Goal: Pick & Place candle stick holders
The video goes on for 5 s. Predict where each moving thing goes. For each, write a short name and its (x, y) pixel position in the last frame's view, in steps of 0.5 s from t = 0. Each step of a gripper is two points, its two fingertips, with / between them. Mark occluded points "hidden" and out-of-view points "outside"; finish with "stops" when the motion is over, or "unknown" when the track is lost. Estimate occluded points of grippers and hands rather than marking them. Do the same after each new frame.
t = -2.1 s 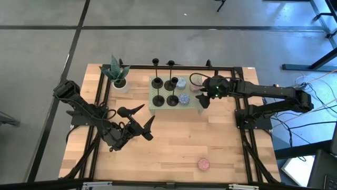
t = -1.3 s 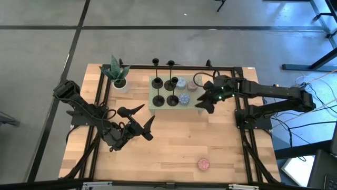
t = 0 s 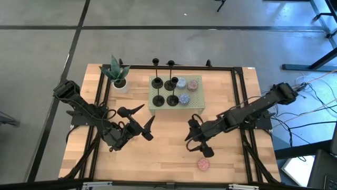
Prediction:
robot's right gripper: (190, 151)/(185, 141) (198, 160)/(194, 150) (203, 170)/(199, 159) (201, 169)/(198, 158) (202, 163)/(202, 152) (203, 171)/(203, 156) (198, 168)/(199, 153) (195, 166)/(197, 152) (205, 175)/(201, 159) (206, 171)/(202, 156) (204, 168)/(202, 157)

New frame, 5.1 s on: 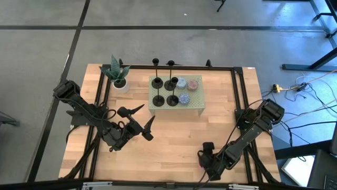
robot's left gripper: (144, 105)/(154, 115) (144, 105)/(154, 115) (144, 105)/(154, 116) (135, 98)/(146, 109) (132, 93)/(142, 105) stops
robot's right gripper: (204, 168)/(202, 157) (200, 164)/(199, 153) (198, 151)/(198, 139) (202, 137)/(201, 125) (199, 116)/(198, 105) (198, 105)/(199, 94) (202, 106)/(201, 95) (198, 107)/(197, 96) (198, 105)/(197, 94) stops

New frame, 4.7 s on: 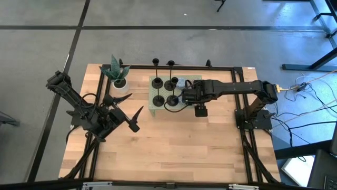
robot's left gripper: (132, 94)/(143, 106) (132, 94)/(143, 106) (132, 94)/(143, 106) (132, 94)/(143, 106) (132, 94)/(143, 106) (132, 94)/(143, 106) (132, 94)/(143, 106) (132, 94)/(143, 106) (132, 94)/(143, 106) (126, 95)/(135, 108) (138, 120)/(134, 137)
robot's right gripper: (198, 105)/(197, 94) (198, 104)/(198, 93) (198, 105)/(198, 92) (198, 104)/(200, 90) (206, 104)/(212, 90) (204, 112)/(207, 104) (203, 103)/(204, 102) (207, 97)/(207, 97) (202, 98)/(202, 98) (205, 98)/(205, 98) (213, 95)/(213, 95)

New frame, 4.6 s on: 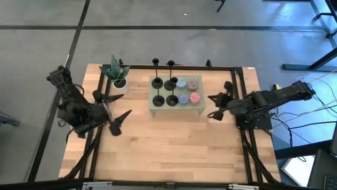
robot's left gripper: (124, 95)/(132, 109) (142, 123)/(135, 139) (130, 115)/(121, 129) (130, 112)/(124, 126) (125, 110)/(120, 124) (125, 112)/(120, 125) (127, 111)/(122, 125) (129, 104)/(127, 118) stops
robot's right gripper: (208, 97)/(208, 97) (212, 95)/(213, 95) (214, 100)/(214, 100) (219, 102)/(219, 102) (221, 101)/(221, 101) (217, 105)/(217, 104) (215, 107)/(215, 107) (215, 107)/(215, 107) (213, 109)/(213, 109) stops

